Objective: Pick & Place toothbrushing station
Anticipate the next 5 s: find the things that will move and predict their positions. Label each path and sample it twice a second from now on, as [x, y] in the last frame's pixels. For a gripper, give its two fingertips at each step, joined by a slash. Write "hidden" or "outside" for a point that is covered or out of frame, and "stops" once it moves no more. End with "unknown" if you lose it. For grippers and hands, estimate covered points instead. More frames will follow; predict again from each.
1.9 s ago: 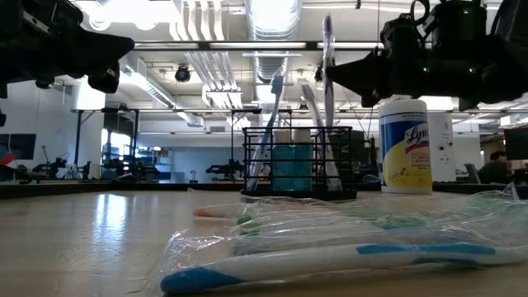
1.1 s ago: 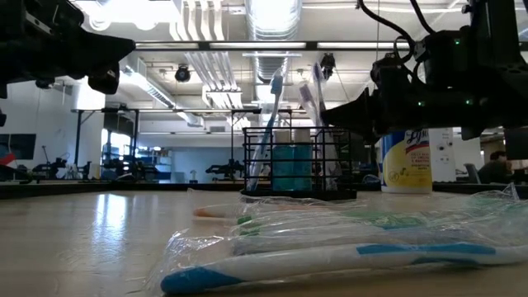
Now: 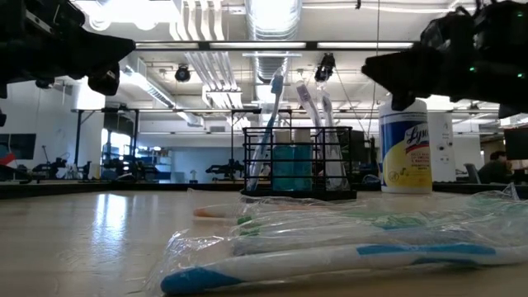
wrapped blue and white toothbrush: [346, 261] [346, 261] [346, 261] [346, 261] [346, 261] [335, 254] [321, 247] [319, 217] [349, 84] [155, 13] [165, 59]
robot's left gripper: [137, 58]/[136, 57] [142, 64]/[141, 63] [150, 71]/[150, 71] [207, 16]/[206, 13] [391, 19]/outside [514, 142]/outside [403, 257]/[459, 269] [382, 271]/[395, 278] [409, 122]/[409, 121] outside [165, 32]/[165, 32]
robot's right gripper: [364, 63]/[361, 69] [381, 66]/[381, 67] [397, 49]/[397, 49] [396, 48]/[396, 48] [396, 61]/[396, 61] [397, 62]/[397, 63] [397, 55]/[397, 56] [397, 57]/[396, 57] [396, 59]/[396, 59] [396, 63]/[396, 63] [401, 60]/[400, 60]

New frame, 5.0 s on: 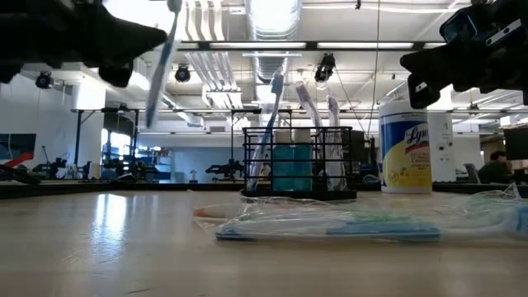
wrapped blue and white toothbrush: [165, 59] [221, 36] [253, 47] [260, 73] [264, 105] stops
robot's left gripper: [165, 32]/[165, 32] [220, 9]/[220, 9] [262, 34]/[262, 34] [260, 54]/[260, 54] [266, 87]/[266, 87] [262, 95]/[261, 94] [263, 97]/[259, 89] [273, 82]/[267, 67] [280, 66]/[274, 52] [277, 66]/[274, 58] [276, 61]/[275, 60]
robot's right gripper: [401, 60]/[400, 60] [398, 48]/[398, 49] [400, 31]/[399, 32] stops

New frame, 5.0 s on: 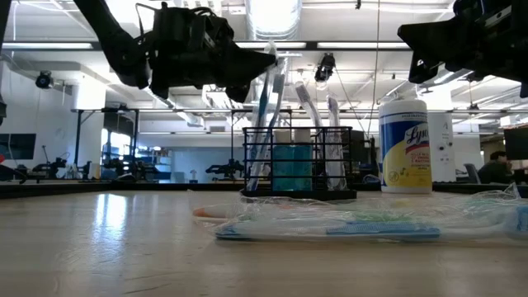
wrapped blue and white toothbrush: [262, 107] [258, 115] [255, 127] stops
robot's left gripper: [276, 62]/[275, 61] [264, 69]/[264, 68] [261, 92]/[261, 91] [262, 99]/[261, 96] [265, 90]/[258, 75] [232, 47]/[217, 27] [200, 46]/[196, 42] [202, 66]/[202, 65] [225, 113]/[224, 112] [251, 177]/[238, 179] [244, 196]/[225, 197]
robot's right gripper: [398, 30]/[398, 30] [398, 30]/[398, 30] [399, 28]/[398, 29] [398, 29]/[398, 29] [398, 29]/[398, 29] [398, 35]/[398, 35] [398, 35]/[397, 35] [397, 35]/[397, 35] [391, 46]/[391, 46] stops

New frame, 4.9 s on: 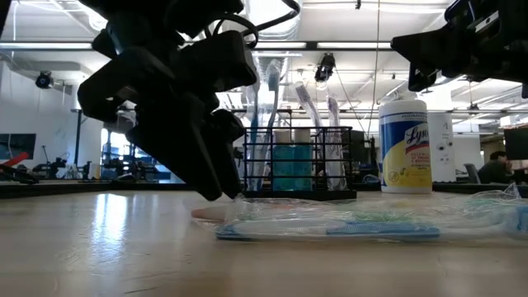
wrapped orange and white toothbrush: [291, 212] [298, 207] [306, 201] [285, 158] [244, 90] [204, 22] [218, 12] [229, 12] [234, 14] [247, 16] [259, 33]
wrapped green and white toothbrush: [367, 216] [372, 216] [377, 216] stops
robot's left gripper: [244, 196]/[225, 197] [239, 209]/[219, 210] [233, 216]/[231, 216] [238, 156]/[237, 156] [217, 1]/outside [194, 4]/[193, 2] [219, 20]/[218, 19] [229, 25]/[229, 25] [230, 32]/[230, 31] [229, 44]/[228, 41] [206, 40]/[199, 27]
robot's right gripper: [391, 42]/[390, 42] [391, 42]/[390, 43] [391, 42]/[390, 43] [391, 42]/[390, 42] [391, 24]/[391, 24] outside outside outside outside outside outside

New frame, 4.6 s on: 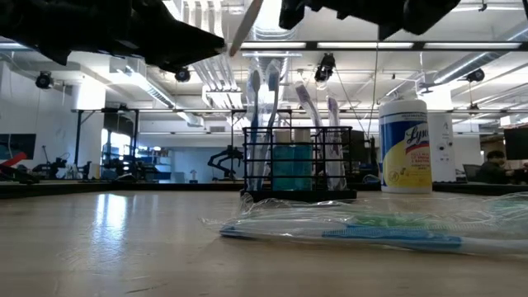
wrapped orange and white toothbrush: [250, 17] [261, 37] [273, 58] [278, 74] [274, 83] [269, 101] [265, 126] [262, 127] [258, 128] [253, 129] [252, 129]
robot's left gripper: [228, 46]/[226, 42] [197, 35]/[190, 21] [156, 32]/[155, 32] [140, 52]/[139, 51] [138, 43]/[137, 43] [138, 33]/[137, 32] [139, 34]/[138, 33] stops
robot's right gripper: outside outside outside [248, 62]/[248, 62] [250, 42]/[250, 42] [252, 77]/[252, 77] [242, 111]/[242, 111] [245, 112]/[246, 113] [251, 68]/[252, 77] outside outside

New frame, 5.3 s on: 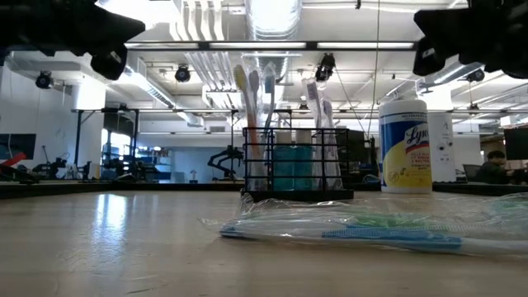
wrapped green and white toothbrush: [380, 216] [380, 216] [380, 216] [380, 216] [380, 216] [379, 216] [376, 212] [342, 26] [233, 10] [201, 17] [229, 20]
robot's left gripper: [147, 39]/[147, 39] outside outside [440, 78]/[476, 55] [421, 160]/[447, 160] [399, 204]/[419, 213] [402, 221]/[412, 227] [380, 14]/[380, 14] outside outside outside
robot's right gripper: [415, 15]/[415, 15] [414, 13]/[414, 14] [414, 16]/[413, 16] [409, 43]/[409, 44] [409, 38]/[408, 39] [409, 26]/[409, 26] [409, 27]/[409, 27] [409, 27]/[409, 28] [410, 20]/[409, 20] outside outside

